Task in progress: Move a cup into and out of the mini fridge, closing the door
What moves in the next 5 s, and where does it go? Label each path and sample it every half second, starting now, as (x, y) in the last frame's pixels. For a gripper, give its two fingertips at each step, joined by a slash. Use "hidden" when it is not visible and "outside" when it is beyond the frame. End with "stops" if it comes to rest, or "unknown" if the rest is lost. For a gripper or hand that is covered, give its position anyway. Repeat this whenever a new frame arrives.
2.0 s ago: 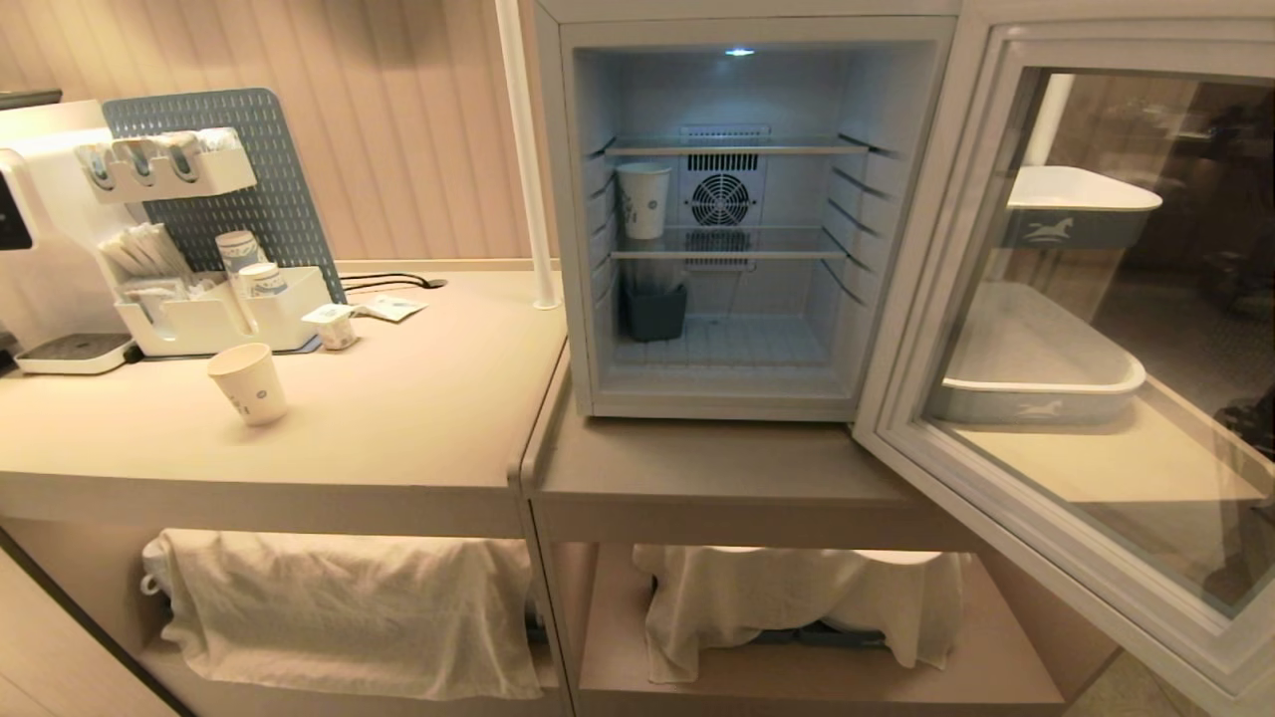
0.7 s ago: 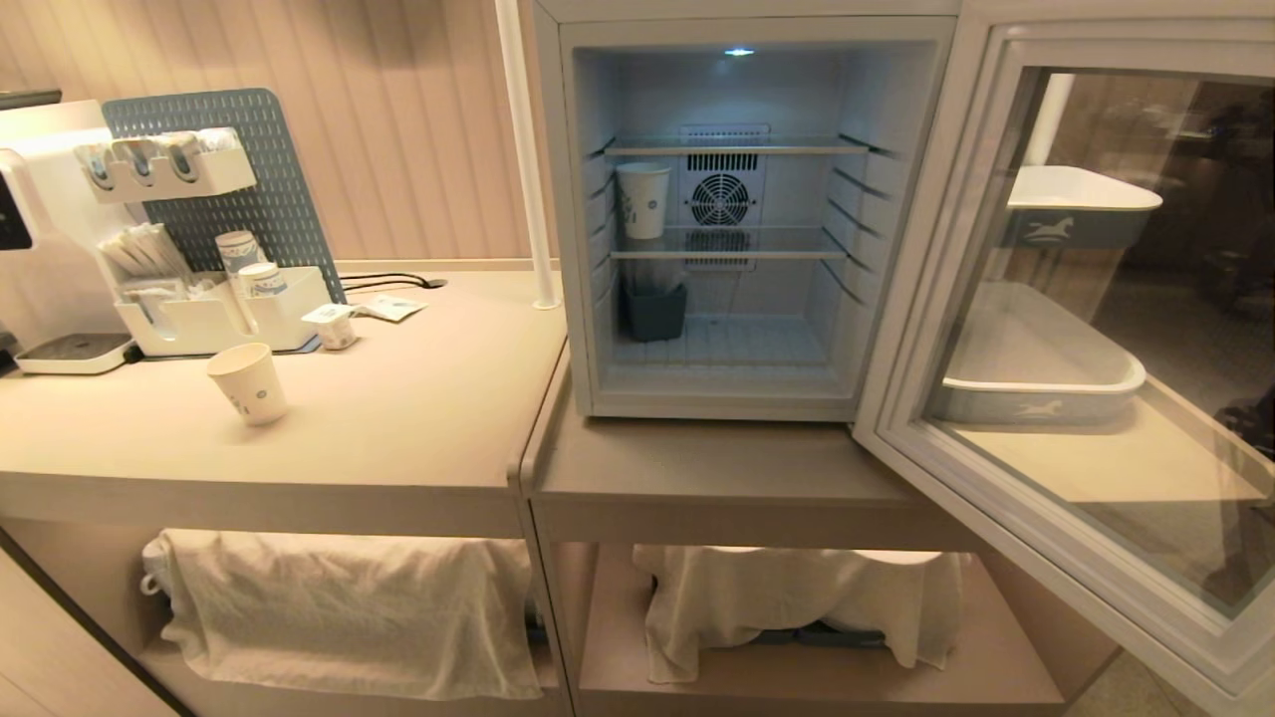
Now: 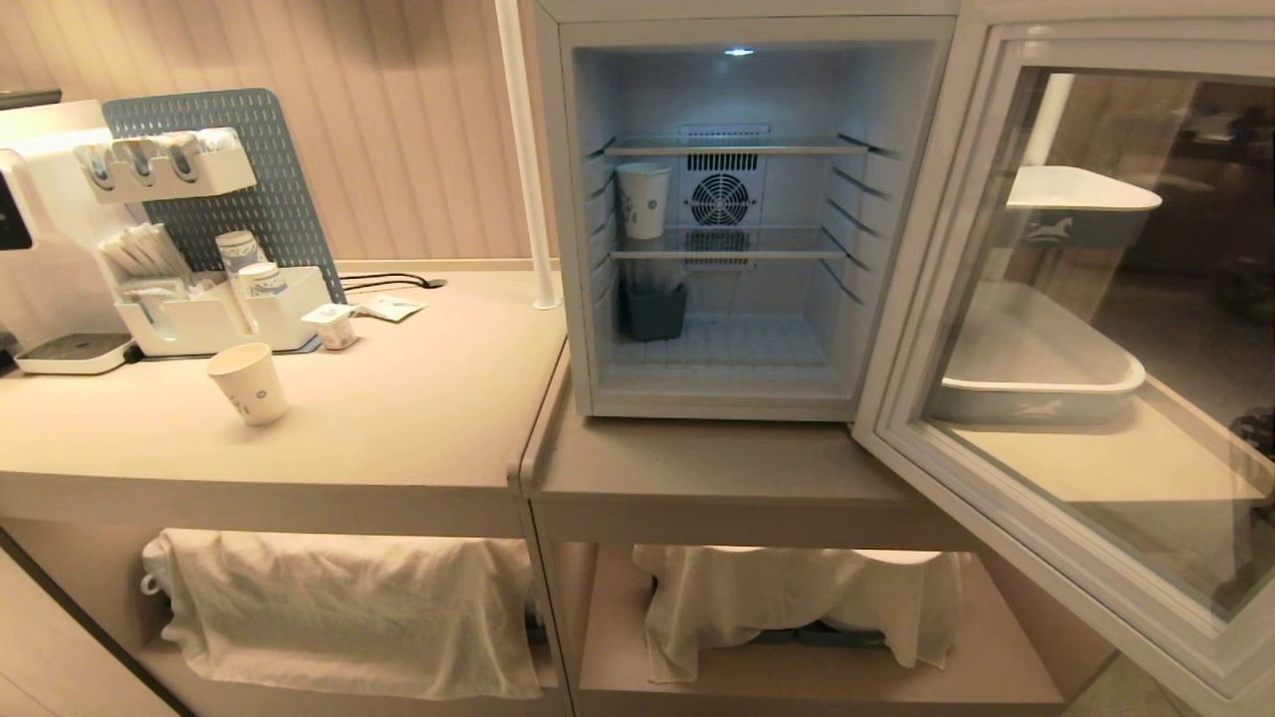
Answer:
mini fridge glass door: (1092, 315) (1091, 320) (1090, 326) (1087, 334) (1070, 342) (1009, 340) (909, 327) (821, 311) (748, 259) (748, 233) (757, 223)
robot's right gripper: outside outside outside outside (1173, 223)/(1178, 223) (1092, 188)/(1095, 189) (1055, 129)/(1057, 131) (933, 48)/(935, 50) (800, 82)/(803, 83) (772, 121)/(774, 121) (772, 160)/(775, 160)

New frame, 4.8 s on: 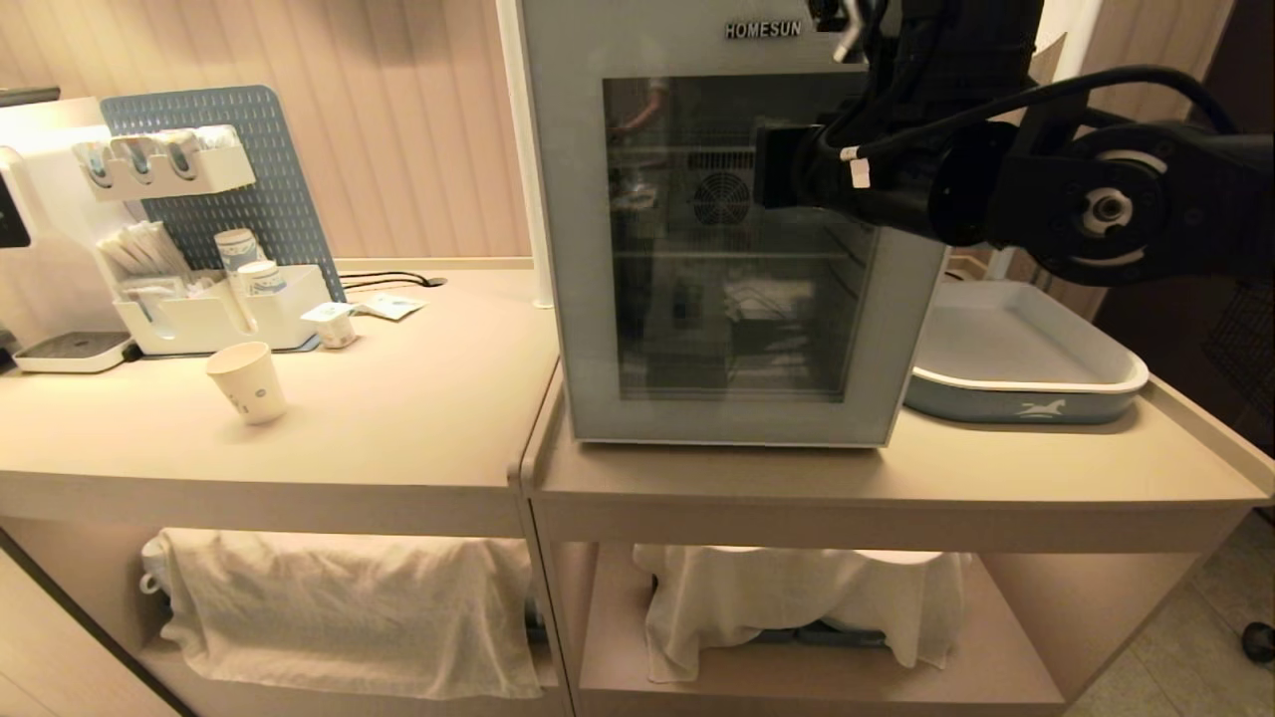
mini fridge glass door: (757, 223) (757, 223) (757, 223) (757, 223) (757, 223) (757, 223) (757, 223) (757, 223) (756, 223) (729, 223) (671, 223)
robot's right gripper: (769, 147)/(772, 147) (817, 185)/(820, 184) (1147, 423)/(1151, 422) outside outside outside stops

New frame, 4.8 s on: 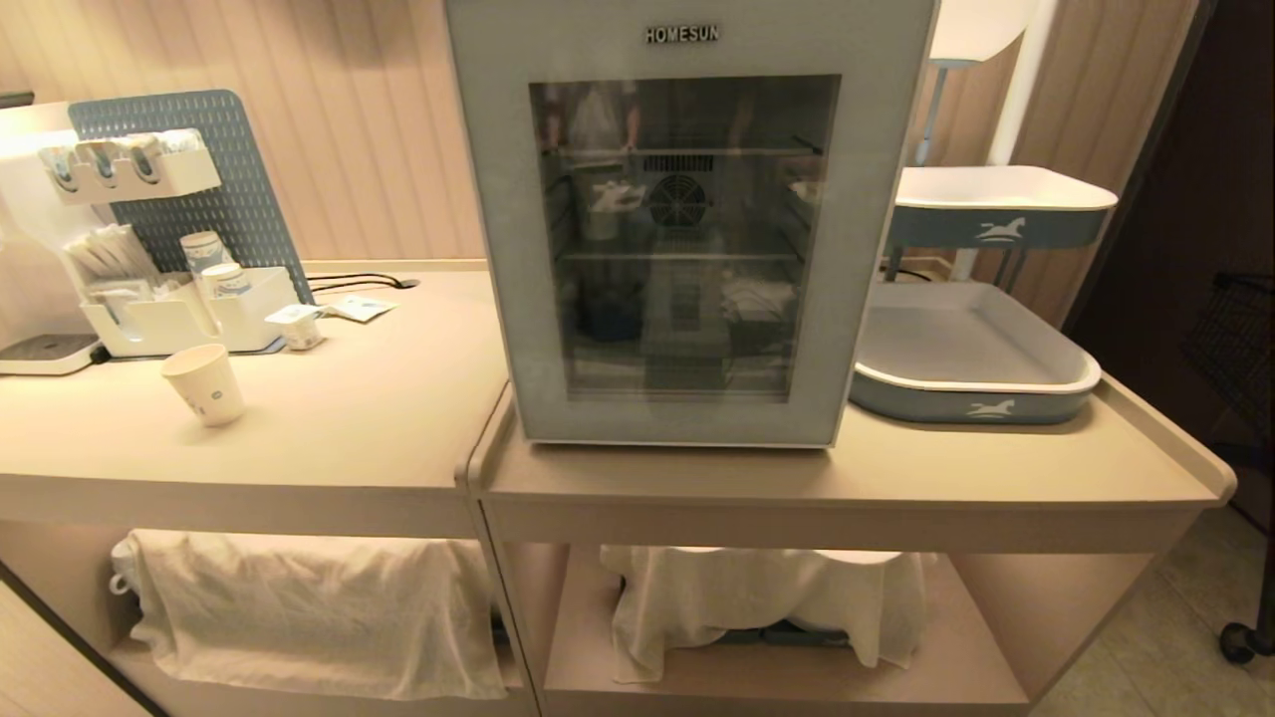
mini fridge glass door: (685, 223) (649, 224) (618, 225) stops
robot's left gripper: outside outside outside outside outside (49, 375)/(56, 376) (176, 329)/(181, 329) (251, 287)/(255, 287) (315, 270)/(317, 269) (340, 261)/(341, 260) (372, 281)/(373, 280)

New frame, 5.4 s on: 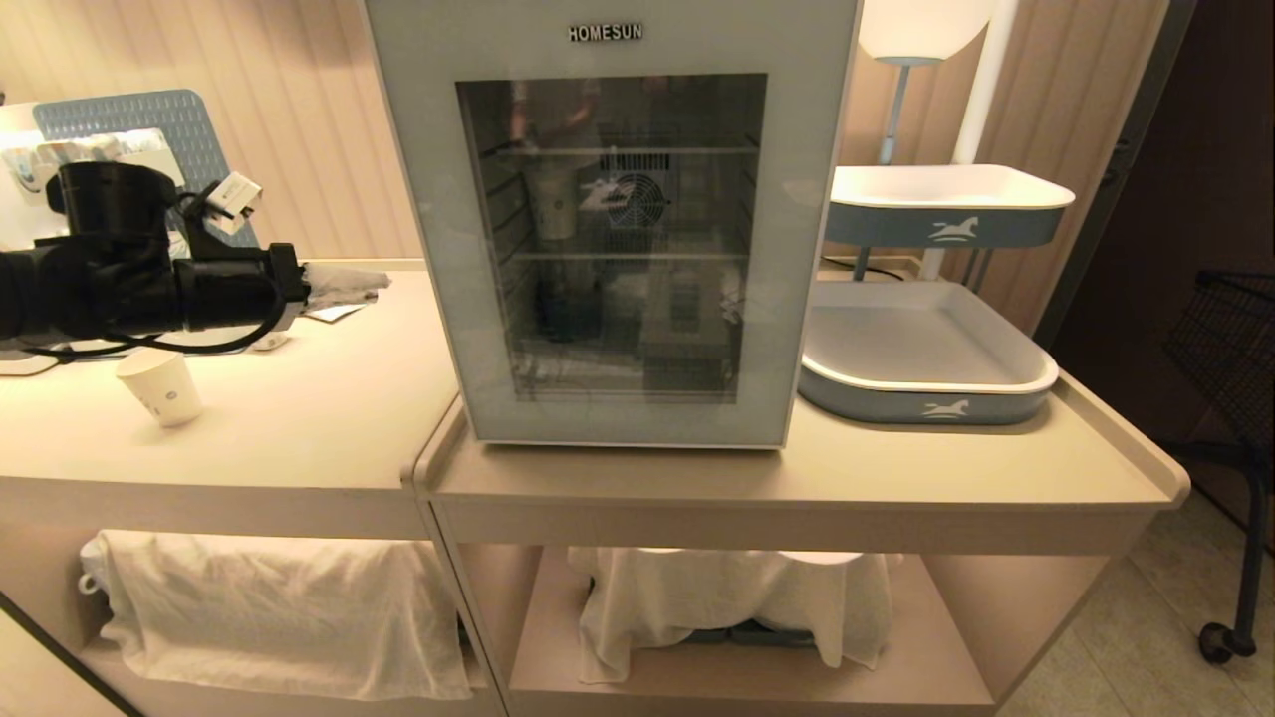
robot's left gripper: (370, 285)/(381, 273) (356, 274)/(367, 250) (374, 251)/(388, 234) (365, 210)/(384, 204) (366, 211)/(391, 216) (390, 223)/(414, 225) (396, 217)/(420, 219) (406, 213)/(430, 215) (419, 215)/(443, 217) (416, 227)/(448, 234) (415, 231)/(449, 240)

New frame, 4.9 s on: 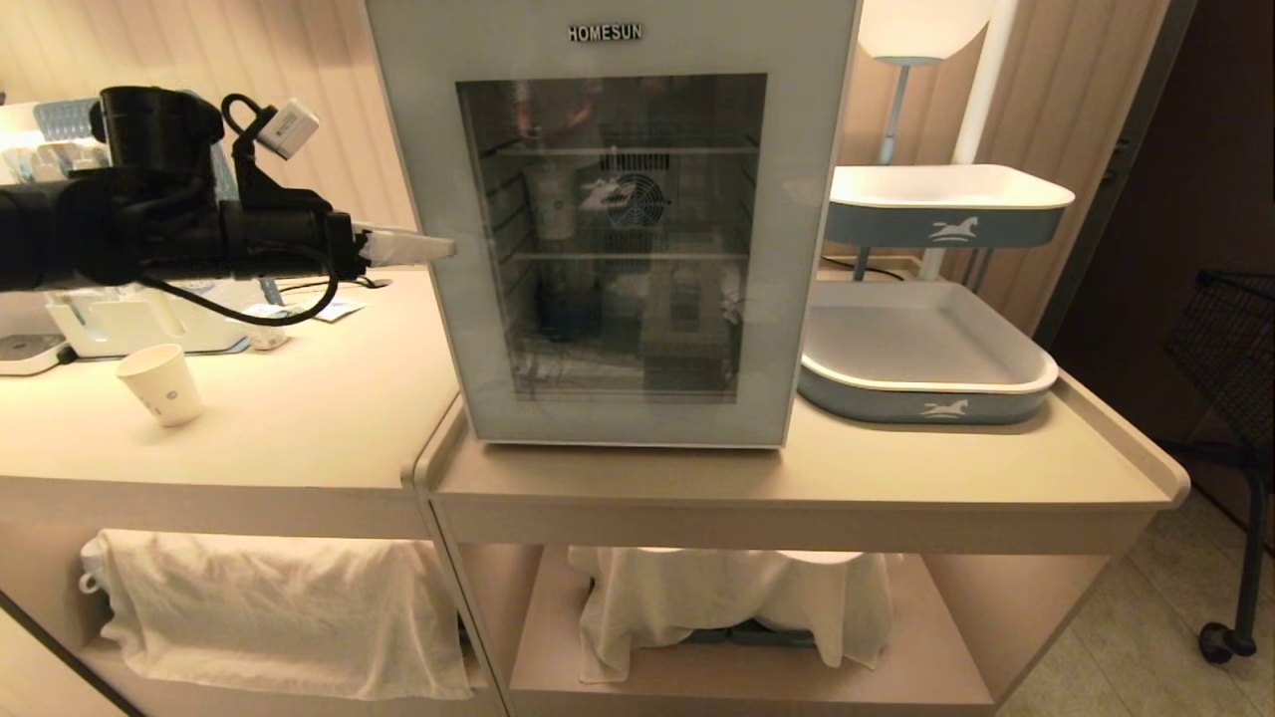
mini fridge glass door: (618, 225) (618, 225) (618, 225) (618, 226) (618, 227) (613, 232) (602, 241) (596, 252) stops
robot's left gripper: (415, 229)/(449, 239) (425, 236)/(459, 245) (428, 238)/(462, 244) (430, 236)/(464, 242) (440, 236)/(473, 235) (428, 239)/(460, 234) (396, 253)/(421, 239) (354, 285)/(369, 283) (271, 304)/(294, 330) (185, 317)/(214, 330) (223, 231)/(226, 232)

